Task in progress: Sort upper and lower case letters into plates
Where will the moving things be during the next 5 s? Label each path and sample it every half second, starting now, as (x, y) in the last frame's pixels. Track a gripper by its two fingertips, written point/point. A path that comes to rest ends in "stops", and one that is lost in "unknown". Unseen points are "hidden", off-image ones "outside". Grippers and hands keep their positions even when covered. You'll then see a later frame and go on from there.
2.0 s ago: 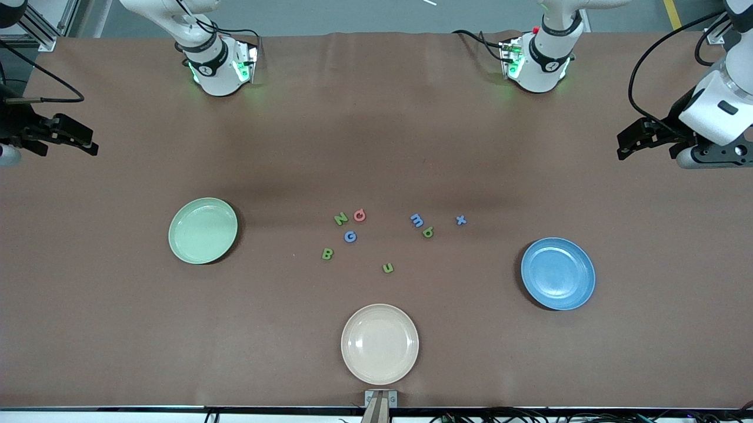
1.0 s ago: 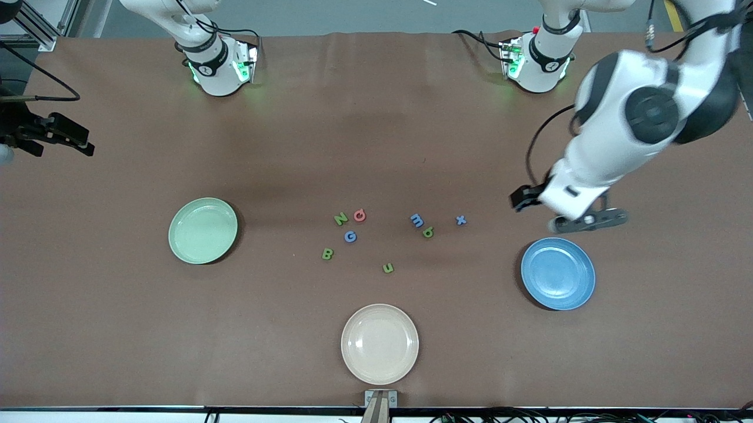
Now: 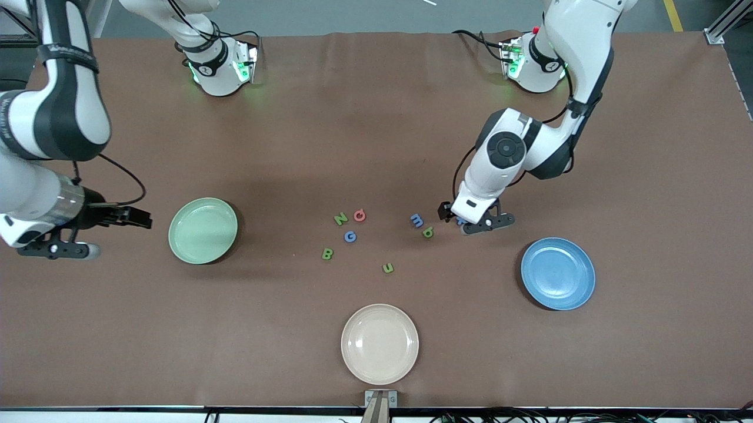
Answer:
green letter B: (327, 254) (327, 254) (327, 254) (327, 254) (327, 254) (324, 255) (325, 255) (324, 254) hidden hidden (191, 234)
robot's left gripper: (447, 220)/(474, 214) (438, 219)/(461, 212) (448, 220)/(470, 213) (457, 222)/(473, 217) (462, 225)/(470, 222) (515, 249)/(524, 246) (561, 262)/(570, 260) (549, 270)/(577, 264) (488, 259)/(520, 254) (427, 242)/(456, 235) (419, 236)/(443, 226)
robot's right gripper: (112, 223)/(150, 224) (200, 239)/(234, 244) (289, 239)/(317, 247) (309, 244)/(330, 251) (313, 251)/(332, 257) (318, 253)/(328, 256) (311, 251)/(332, 258) (315, 254)/(326, 257) (286, 257)/(290, 257) (197, 239)/(201, 239) (191, 232)/(211, 233)

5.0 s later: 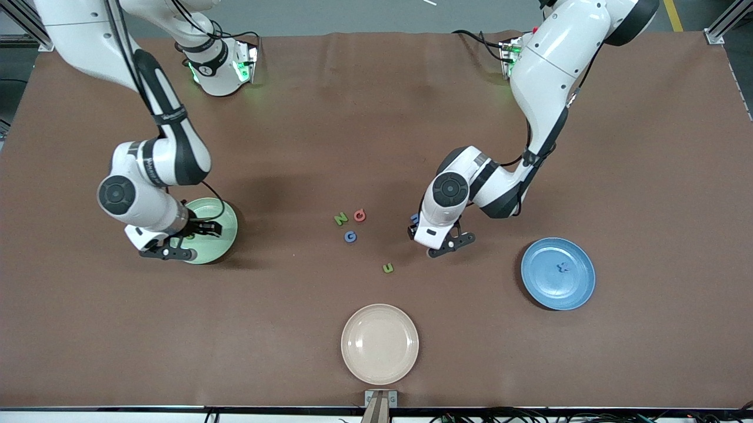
blue letter G: (351, 236) (351, 236) (351, 236) hidden hidden hidden hidden hidden (221, 229) stops
robot's left gripper: (419, 236)/(443, 226) (421, 235)/(437, 228) (435, 246)/(445, 241) (517, 273)/(529, 270) (542, 275)/(564, 271) (471, 256)/(502, 246) (420, 233)/(444, 222) (407, 224)/(425, 214) (416, 224)/(423, 220) (468, 257)/(476, 253) (550, 270)/(559, 267)
robot's right gripper: (193, 232)/(215, 234) (275, 226)/(305, 234) (326, 230)/(353, 239) (342, 237)/(354, 241) (312, 247)/(323, 250) (221, 243)/(233, 243) (209, 229)/(227, 229) (268, 215)/(297, 224) (313, 204)/(336, 221) (329, 210)/(346, 226) (323, 214)/(332, 221)

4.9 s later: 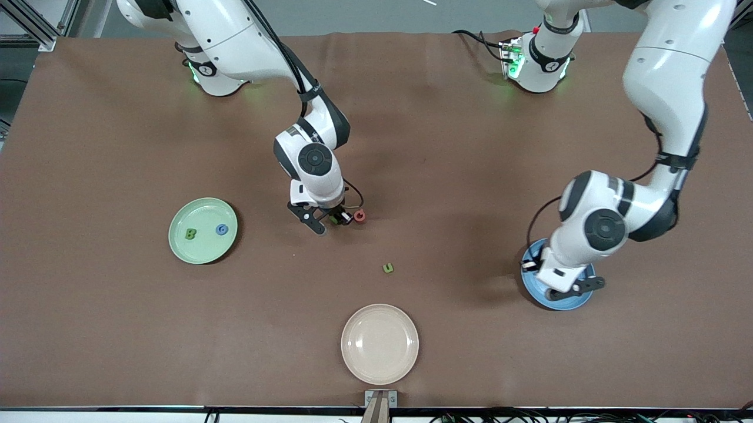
green letter N: (338, 219) hidden hidden (208, 226) (208, 226) (208, 226) (208, 226) (208, 226) hidden hidden (208, 226)
red letter Q: (360, 215) (360, 215) (360, 215) (360, 215) (360, 215) (360, 215) (360, 214) hidden (245, 233) (236, 226) (227, 220)
robot's left gripper: (534, 268)/(542, 266) (549, 272)/(570, 266) (573, 264)/(613, 254) (588, 238)/(632, 227) (620, 198)/(671, 190) (646, 160)/(696, 156) (639, 156)/(689, 153) (638, 154)/(688, 151) (642, 154)/(692, 151) (656, 154)/(706, 150) (639, 151)/(689, 149)
robot's right gripper: (332, 214)/(340, 221) (262, 227)/(272, 232) (200, 222)/(211, 224) (219, 215)/(247, 223) (315, 200)/(341, 214) (341, 205)/(365, 217) (350, 209)/(366, 216) (324, 223)/(335, 227) (231, 227)/(243, 228) (211, 212)/(222, 212) (195, 215)/(226, 216)

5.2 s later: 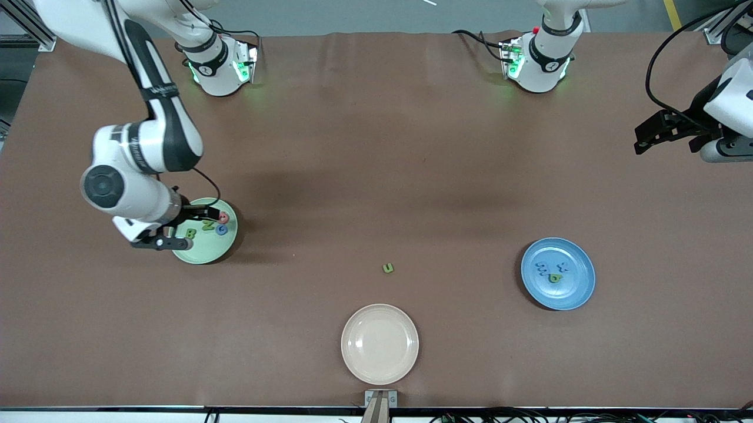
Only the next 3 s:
robot's right gripper: (181, 217)/(214, 218) (110, 213)/(150, 211) (85, 210)/(127, 208) (84, 203)/(126, 200) (58, 196)/(103, 192) (56, 172)/(101, 168) (54, 150)/(100, 146)

